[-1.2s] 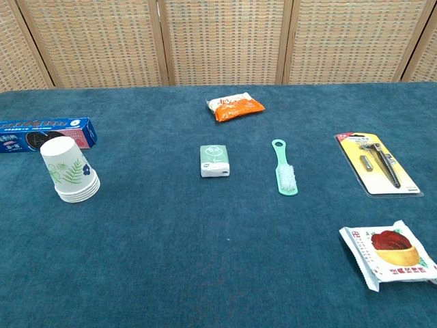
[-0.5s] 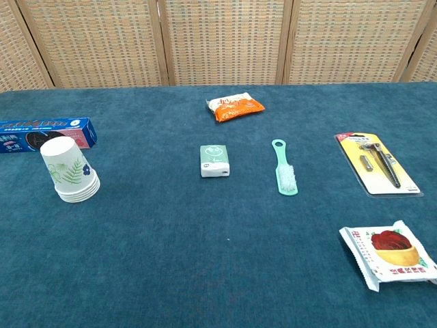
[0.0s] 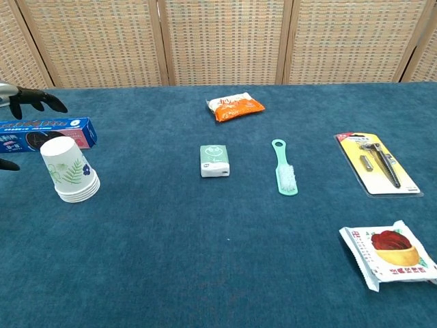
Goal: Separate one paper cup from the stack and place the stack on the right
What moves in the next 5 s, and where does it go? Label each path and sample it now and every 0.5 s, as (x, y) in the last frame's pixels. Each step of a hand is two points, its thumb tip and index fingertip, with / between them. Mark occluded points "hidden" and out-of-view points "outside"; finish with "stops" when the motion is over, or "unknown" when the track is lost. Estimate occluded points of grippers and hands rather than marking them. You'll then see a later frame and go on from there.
white paper cup with green fern print: (69, 166) (69, 166) (66, 165) (69, 135) (112, 73) (200, 59) (289, 66) (308, 72) (309, 75) (310, 77) (306, 77)
stack of white paper cups with blue flowers: (72, 173) (72, 173) (70, 171) (75, 142) (125, 77) (216, 60) (305, 66) (323, 72) (323, 74) (324, 73) (328, 70)
left robot hand: (18, 168)/(66, 111) (47, 170)/(83, 130) (49, 168)/(74, 137) (51, 139)/(66, 108) (93, 76)/(96, 49) (182, 61)/(178, 44) (271, 66)/(265, 58) (289, 72)/(282, 65) (292, 81)/(284, 72) (294, 87)/(285, 76) (290, 88)/(281, 77)
right robot hand: outside outside outside outside outside outside (418, 63)/(397, 3) (368, 71)/(337, 24) (350, 60)/(331, 31) (347, 57)/(338, 43) (350, 52)/(340, 47)

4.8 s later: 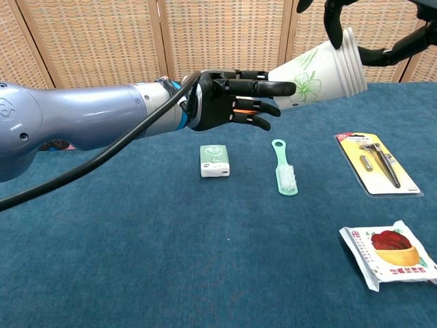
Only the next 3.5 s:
white paper cup with green fern print: (310, 77) (297, 78) (247, 73) (157, 94) (79, 133) (73, 162) stops
stack of white paper cups with blue flowers: (324, 71) (335, 68) (378, 79) (401, 116) (401, 173) (388, 186) (376, 188) (376, 187)
left robot hand: (295, 89)/(285, 77) (281, 88)/(272, 78) (230, 81)/(223, 69) (140, 98)/(147, 71) (62, 134)/(83, 109) (53, 152)/(79, 110) (49, 138)/(82, 68) outside
right robot hand: (347, 53)/(337, 48) (355, 49)/(346, 44) (403, 51)/(392, 44) (414, 87)/(405, 90) (399, 158)/(391, 162) (395, 161)/(353, 144) (397, 148)/(307, 101) outside

